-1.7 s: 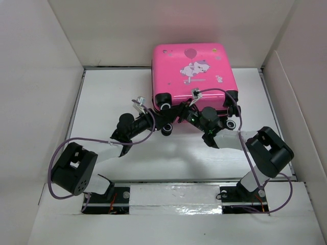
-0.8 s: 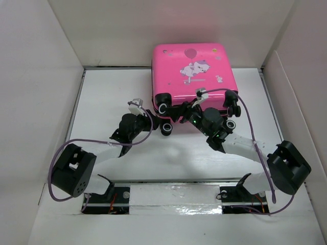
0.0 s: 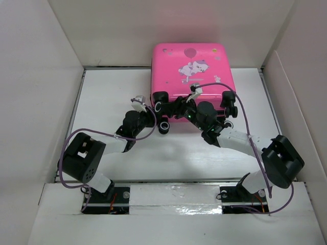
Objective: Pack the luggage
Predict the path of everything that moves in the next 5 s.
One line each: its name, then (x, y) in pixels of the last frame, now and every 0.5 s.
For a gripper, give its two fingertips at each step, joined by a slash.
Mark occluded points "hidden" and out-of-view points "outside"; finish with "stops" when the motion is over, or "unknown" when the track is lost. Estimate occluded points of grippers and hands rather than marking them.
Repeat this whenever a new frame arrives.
pink wheeled suitcase: (192, 85) (192, 85) (192, 85) (192, 85) (191, 84) (190, 83) (188, 82) (190, 82) (200, 82) stops
robot's left gripper: (158, 114)/(161, 114) (158, 115)/(159, 115) (158, 114)/(159, 114) (153, 113)/(155, 113) (152, 113)/(154, 113) (150, 111)/(151, 111) (149, 111)/(150, 110) (153, 112)/(155, 112) (185, 122)/(186, 122) stops
robot's right gripper: (161, 104)/(169, 102) (158, 108)/(167, 105) (157, 107)/(165, 105) (175, 110)/(175, 110) (161, 119)/(171, 115) (150, 112)/(157, 106) (151, 110)/(158, 106) (165, 114)/(177, 111) (190, 115)/(205, 112) (187, 126)/(201, 120) (182, 125)/(192, 119)

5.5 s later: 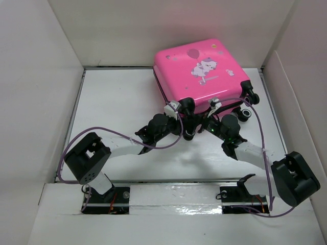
robot's left gripper: (186, 122)/(187, 123) (186, 123)/(187, 123) (179, 123)/(180, 124) (157, 114)/(158, 114) (156, 113)/(158, 113) (157, 113)/(158, 113) (157, 113)/(158, 113) (161, 114)/(162, 114) (167, 118)/(168, 118) (148, 113)/(162, 112) (137, 112)/(151, 112)
robot's right gripper: (180, 122)/(188, 116) (184, 119)/(195, 114) (189, 120)/(202, 115) (203, 115)/(203, 115) (176, 122)/(191, 112) (161, 120)/(175, 111) (163, 113)/(174, 108) (177, 115)/(186, 111) (195, 128)/(203, 124) (197, 130)/(197, 130) (204, 118)/(223, 106)

